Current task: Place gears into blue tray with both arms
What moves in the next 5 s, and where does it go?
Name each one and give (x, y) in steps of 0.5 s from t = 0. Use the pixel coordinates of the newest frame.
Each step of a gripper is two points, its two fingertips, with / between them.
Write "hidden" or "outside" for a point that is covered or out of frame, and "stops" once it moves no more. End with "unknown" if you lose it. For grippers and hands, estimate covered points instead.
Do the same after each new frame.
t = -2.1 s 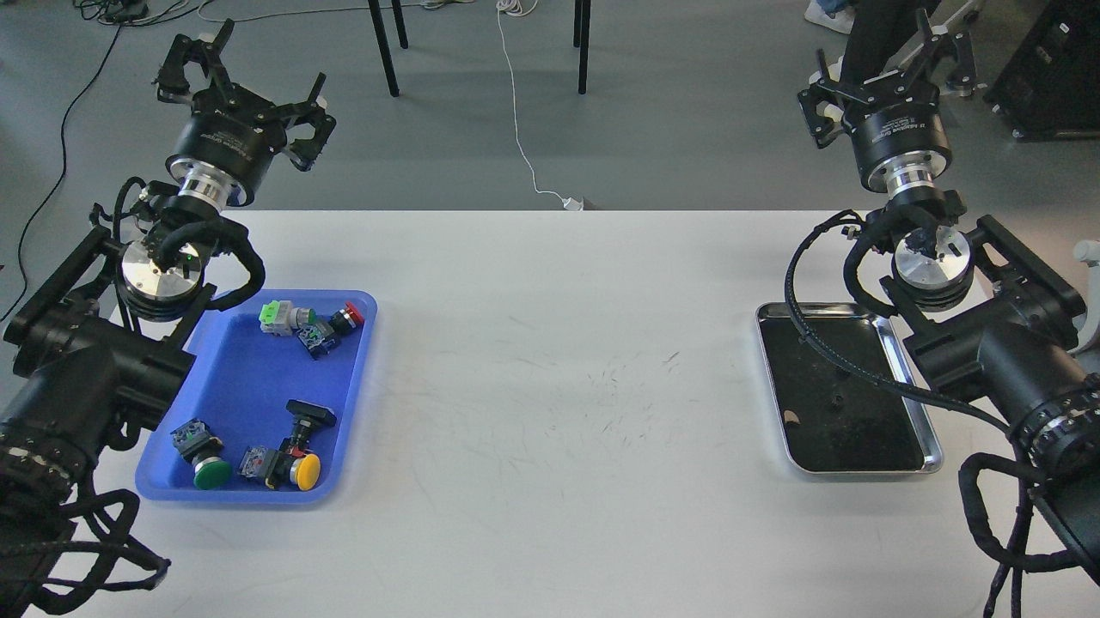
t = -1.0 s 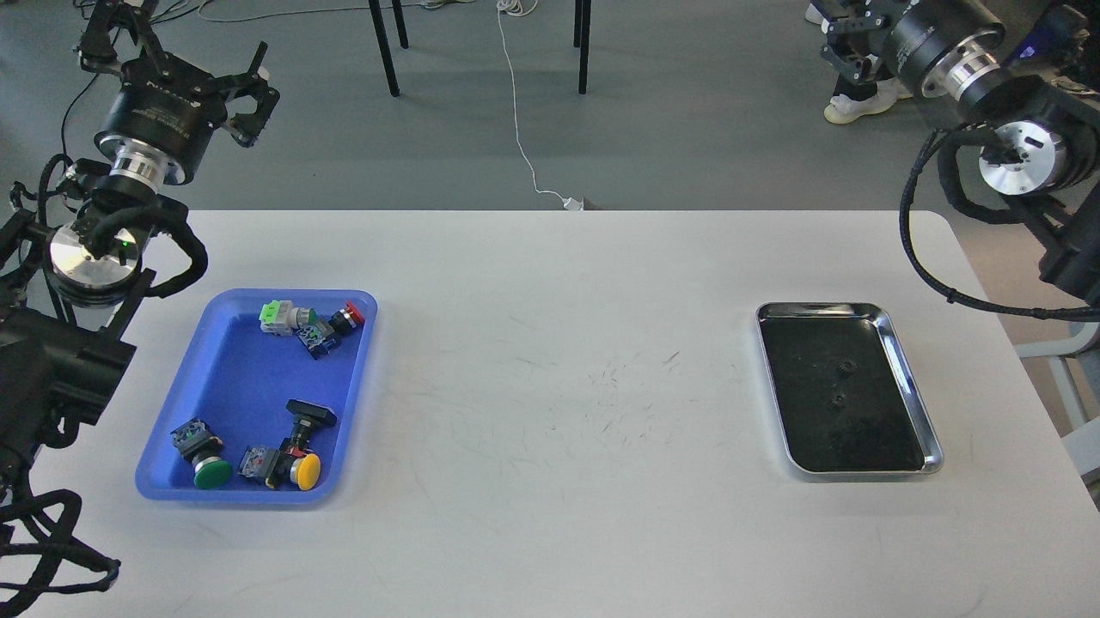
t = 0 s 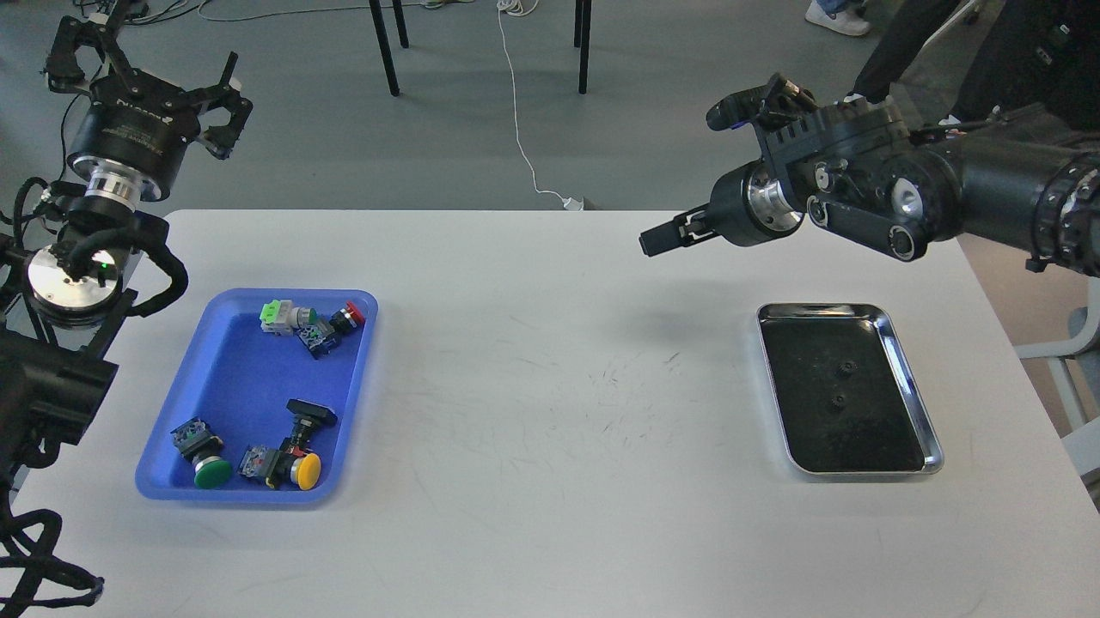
small black gear: (839, 400) hidden hidden hidden hidden hidden (605, 368) (575, 403) stops
robot's left gripper: (125, 11)/(224, 57) (117, 23)/(216, 69) (121, 26)/(220, 71) (124, 33)/(221, 79) (120, 31)/(218, 77) (109, 24)/(209, 72) (98, 20)/(199, 69) (59, 11)/(164, 63) (42, 5)/(150, 58) outside/(224, 46) (434, 32)/(438, 103)
robot's right gripper: (656, 254)/(711, 232) (793, 377)/(833, 348) (834, 409)/(860, 387) (824, 410)/(843, 392) (834, 411)/(844, 402) (821, 388)/(826, 382) (587, 370)/(593, 364) (568, 411)/(575, 404) (551, 406)/(586, 371) (532, 148)/(583, 152) (807, 54)/(807, 116)

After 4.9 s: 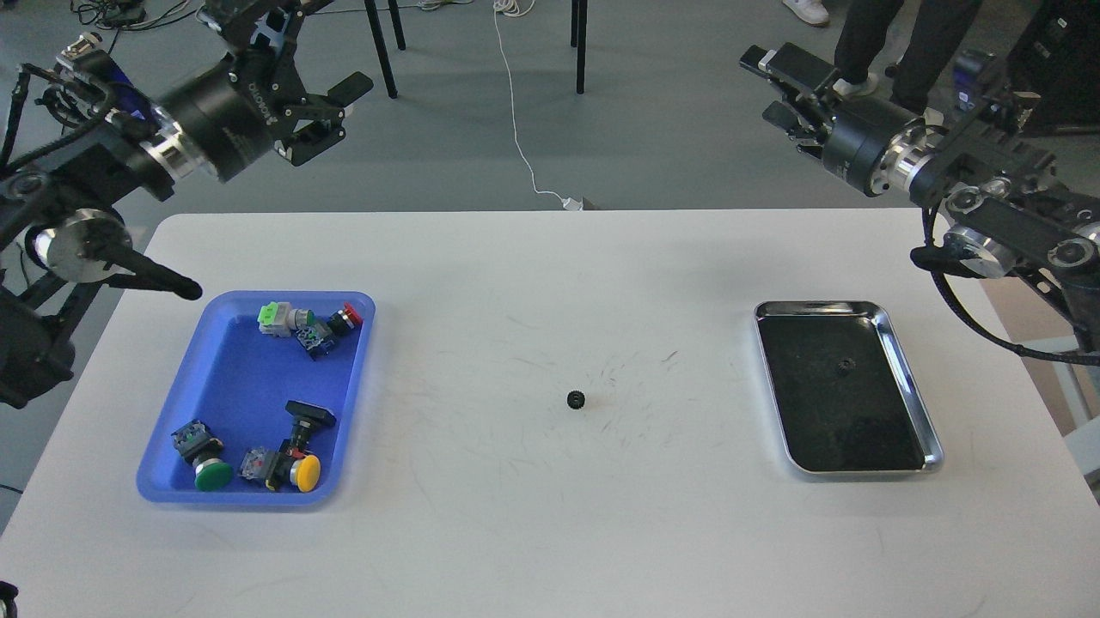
small black gear: (576, 400) (576, 400) (576, 400) (576, 400) (576, 400) (399, 339) (291, 342) (255, 358) stops
robot's left gripper: outside/(371, 78) (616, 263)/(569, 260) (611, 406)/(577, 363) (602, 411)/(584, 387) (585, 410)/(580, 404) (447, 328)/(440, 323) (248, 356)/(239, 353) (271, 353)/(223, 338) (243, 190)/(202, 213) (179, 2)/(244, 78) outside/(302, 65)
robot's right gripper: (751, 58)/(769, 110) (929, 97)/(884, 168) (941, 181)/(877, 243) (964, 208)/(894, 264) (963, 207)/(893, 263) (968, 201)/(896, 257) (961, 199)/(891, 256) (961, 198)/(890, 254) (1032, 122)/(960, 198) (907, 129)/(915, 186) (786, 293)/(834, 283)

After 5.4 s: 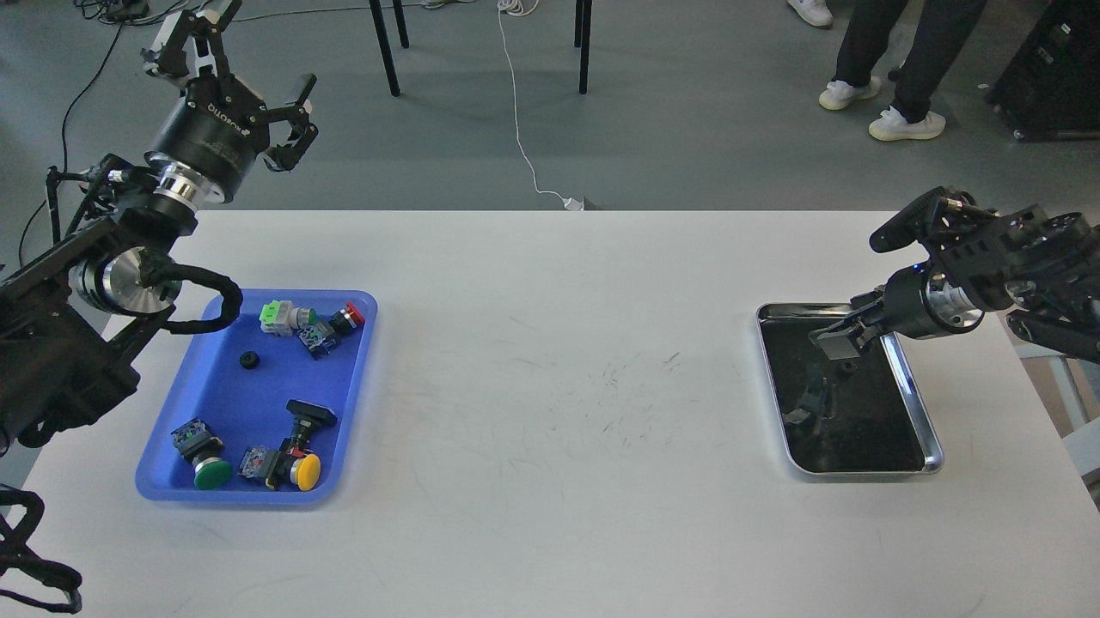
small black gear: (846, 366) (846, 366) (846, 366) (846, 366) (773, 322) (625, 375) (577, 399) stops
robot's left gripper: (232, 9)/(304, 77) (221, 23)/(294, 88) (222, 22)/(295, 87) (209, 17)/(283, 83) (199, 13)/(274, 80) (174, 3)/(251, 72) (160, 2)/(238, 71) outside/(224, 70) outside/(351, 52) (607, 201)/(560, 210) (657, 391)/(620, 343)
robot's right gripper: (817, 341)/(856, 310) (834, 372)/(863, 348) (839, 371)/(856, 358) (843, 377)/(849, 371) (766, 314)/(772, 309) (593, 382)/(598, 376) (570, 413)/(581, 400) (529, 358)/(574, 330) (718, 88)/(743, 129) (910, 2)/(861, 77) (971, 127)/(895, 181)

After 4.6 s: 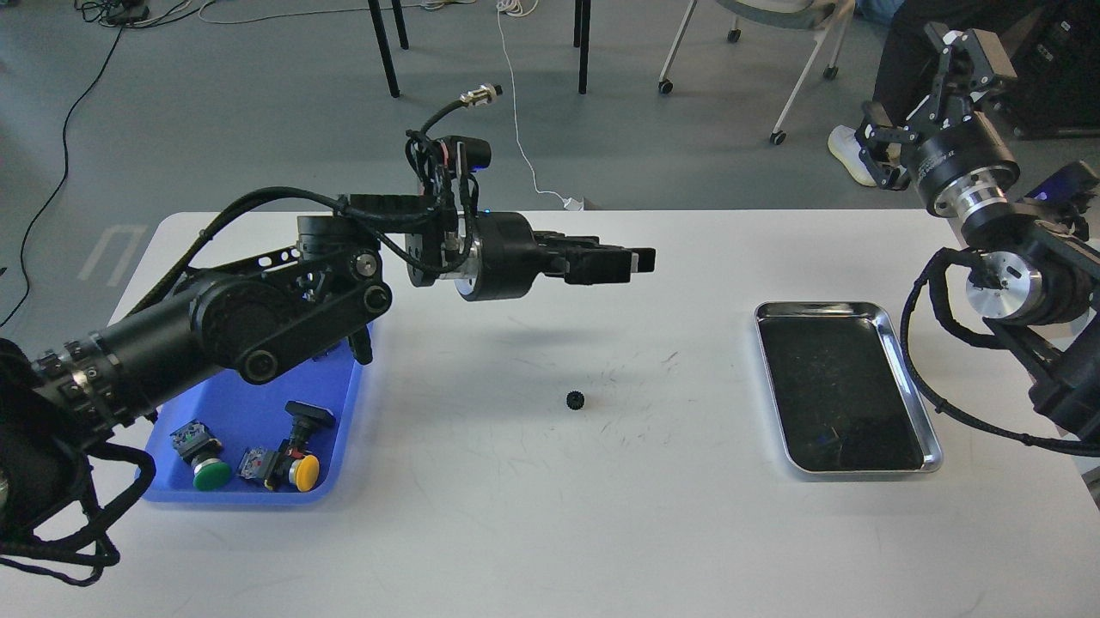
small black gear: (576, 400) (576, 400) (576, 400) (564, 392) (470, 328) (326, 365) (302, 377) (287, 378) (261, 381) stops
robot's left gripper: (643, 245)/(592, 241) (635, 395)/(602, 351) (591, 407)/(575, 385) (581, 401)/(574, 391) (536, 332)/(531, 326) (306, 380)/(300, 376) (311, 379)/(302, 374) (293, 380)/(284, 375) (270, 381)/(254, 374) (287, 372)/(241, 356) (232, 114)/(226, 168)
robot's right gripper: (931, 22)/(870, 94) (971, 161)/(893, 211) (1005, 209)/(920, 251) (1014, 202)/(927, 243) (1024, 197)/(935, 238) (1022, 189)/(932, 231) (1017, 183)/(926, 224) (1020, 180)/(929, 223) (1016, 181)/(926, 224) (1019, 167)/(928, 211) (1040, 39)/(935, 93)

